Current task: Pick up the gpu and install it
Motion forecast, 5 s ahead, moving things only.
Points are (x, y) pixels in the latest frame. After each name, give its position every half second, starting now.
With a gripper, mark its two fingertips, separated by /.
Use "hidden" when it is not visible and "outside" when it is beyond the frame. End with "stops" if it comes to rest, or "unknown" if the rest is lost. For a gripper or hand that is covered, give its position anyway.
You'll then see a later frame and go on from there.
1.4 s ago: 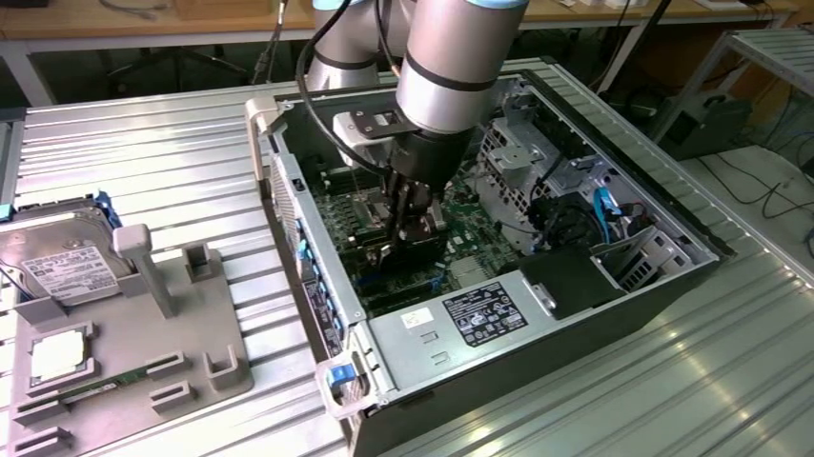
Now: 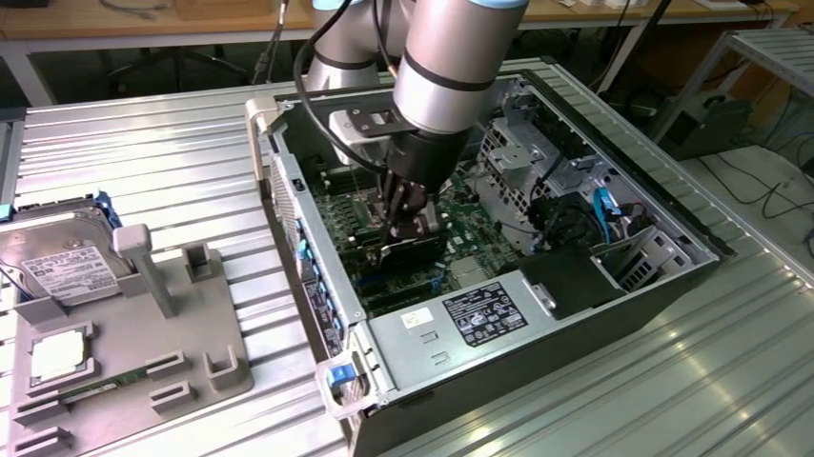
gripper: (390, 236)/(391, 237) (378, 239)/(379, 240) (377, 241)/(377, 241) (368, 243)/(368, 243) (358, 244)/(358, 244) (353, 245)/(353, 245) (346, 247)/(346, 247) (341, 248)/(341, 248) (337, 248)/(337, 249) stops

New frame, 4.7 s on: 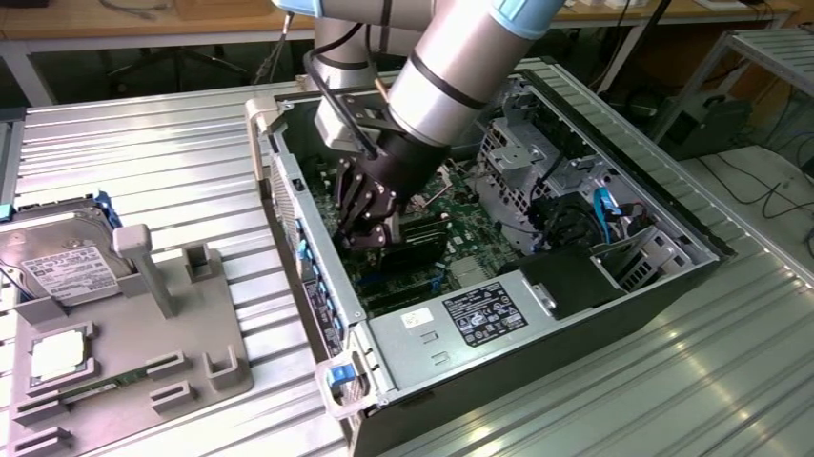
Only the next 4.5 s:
gripper: (333, 251)/(334, 251) (336, 252)/(336, 252) (336, 254)/(336, 254) (336, 258)/(337, 258) (339, 257)/(340, 257) (343, 250)/(343, 251) (346, 247)/(346, 248) (357, 246)/(357, 247) (369, 243)/(369, 244) (379, 239)/(380, 240)

